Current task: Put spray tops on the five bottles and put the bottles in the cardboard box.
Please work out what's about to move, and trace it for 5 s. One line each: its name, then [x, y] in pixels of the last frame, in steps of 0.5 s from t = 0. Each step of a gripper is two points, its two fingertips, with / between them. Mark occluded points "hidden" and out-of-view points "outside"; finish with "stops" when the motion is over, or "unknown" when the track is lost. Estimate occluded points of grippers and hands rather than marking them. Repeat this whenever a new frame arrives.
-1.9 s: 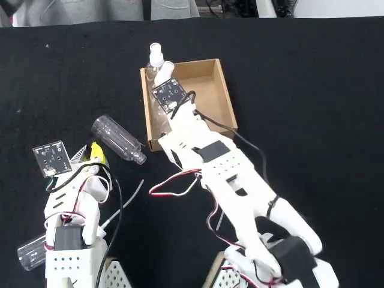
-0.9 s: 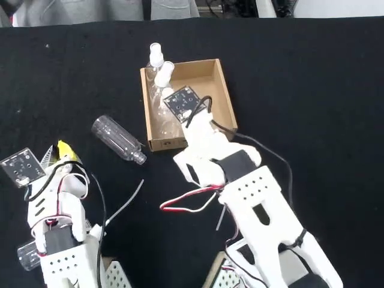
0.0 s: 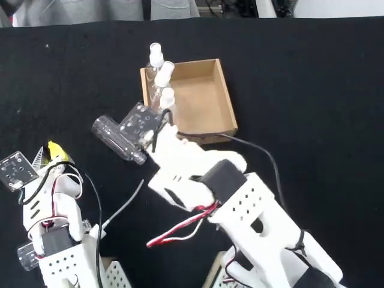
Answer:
left gripper: [43, 146]/[50, 141] [40, 147]/[47, 142] [35, 147]/[42, 142] stops
right gripper: [155, 166]/[175, 145] [128, 158]/[148, 135] [113, 152]/[131, 130] [108, 150]/[126, 128] [109, 150]/[128, 129] [109, 150]/[128, 130] [110, 149]/[128, 130] [109, 151]/[124, 133] [109, 151]/[122, 134] [109, 150]/[123, 133] [116, 152]/[130, 136]

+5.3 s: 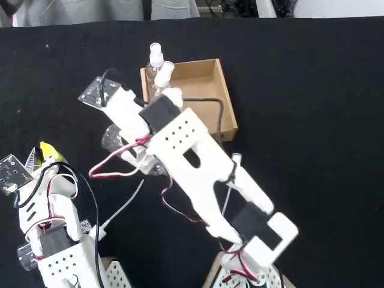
clear uncapped bottle: [131, 151] [154, 178] [196, 169] [236, 162] [267, 167] [283, 170] [287, 171] [300, 173] [308, 179] [306, 188] [305, 189]
right gripper: [125, 160]/[140, 143] [146, 187]/[162, 169] [186, 174]/[206, 162] [224, 164]/[248, 158] [255, 166]/[279, 165] [273, 164]/[296, 171] [279, 163]/[298, 176] [295, 164]/[309, 180] [304, 167]/[316, 187] [304, 170]/[316, 195] [304, 168]/[317, 195]

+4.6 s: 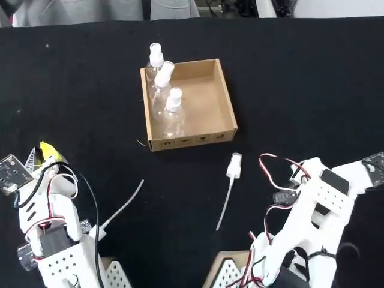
right gripper: [304, 169]/[316, 196] [304, 168]/[317, 195] [304, 166]/[326, 189] [301, 174]/[330, 184] [300, 185]/[331, 179] [302, 192]/[327, 174] [305, 197]/[320, 171] [306, 201]/[314, 171] [303, 201]/[311, 174] [301, 202]/[307, 178] [299, 200]/[301, 178]

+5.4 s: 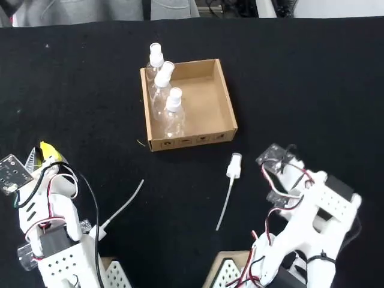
clear uncapped bottle: [299, 187] [308, 187] [312, 189] [312, 190] [314, 190] stops
left gripper: [35, 147]/[41, 142] [35, 147]/[41, 142] [35, 147]/[41, 142] [35, 147]/[42, 142] [38, 151]/[44, 145] [47, 147]/[63, 138] [75, 138]/[96, 134] [107, 136]/[130, 140] [142, 138]/[164, 148] [179, 144]/[198, 157] [202, 145]/[219, 155]
right gripper: [302, 198]/[298, 176] [304, 197]/[313, 178] [302, 195]/[322, 182] [301, 193]/[324, 186] [302, 190]/[326, 187] [303, 187]/[327, 188] [304, 186]/[328, 190] stops

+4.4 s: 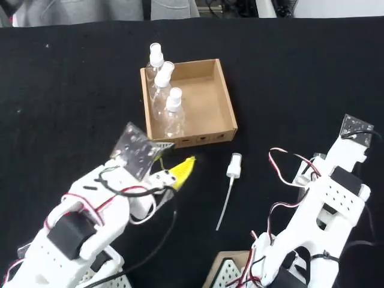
white spray top with tube: [231, 180] [231, 180] [231, 180] [231, 180] [231, 180] [229, 181] [226, 182] [222, 183] [219, 186] stops
left gripper: [174, 144]/[194, 157] [197, 145]/[215, 155] [215, 147]/[230, 154] [221, 153]/[237, 159] [222, 165]/[239, 170] [222, 173]/[239, 178] [221, 174]/[238, 179] [221, 176]/[238, 181] [224, 175]/[240, 183] stops

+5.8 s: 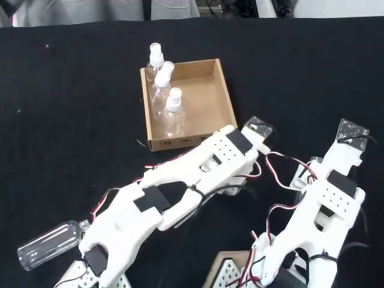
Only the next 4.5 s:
clear uncapped bottle: [314, 191] [311, 191] [304, 188] [305, 187] [309, 177] [314, 164] [304, 155] [287, 153] [271, 153] [255, 152]
white spray top with tube: [215, 186] [214, 184] [217, 178] [215, 178] [204, 174] [192, 170] [181, 169] [176, 159] [172, 145] [168, 132]
left gripper: [228, 175]/[237, 184] [225, 170]/[235, 178] [227, 163]/[238, 170] [226, 159]/[237, 166] [215, 153]/[226, 159] [200, 146]/[211, 151] [191, 145]/[204, 150] [182, 138]/[196, 142] [172, 128]/[188, 132] [162, 118]/[179, 121]
right gripper: [302, 187]/[326, 193] [299, 187]/[323, 193] [292, 185]/[316, 189] [293, 184]/[317, 188] [296, 174]/[321, 179] [300, 161]/[325, 169] [290, 153]/[316, 159] [274, 152]/[300, 156] [258, 153]/[284, 154] [242, 154]/[268, 152]

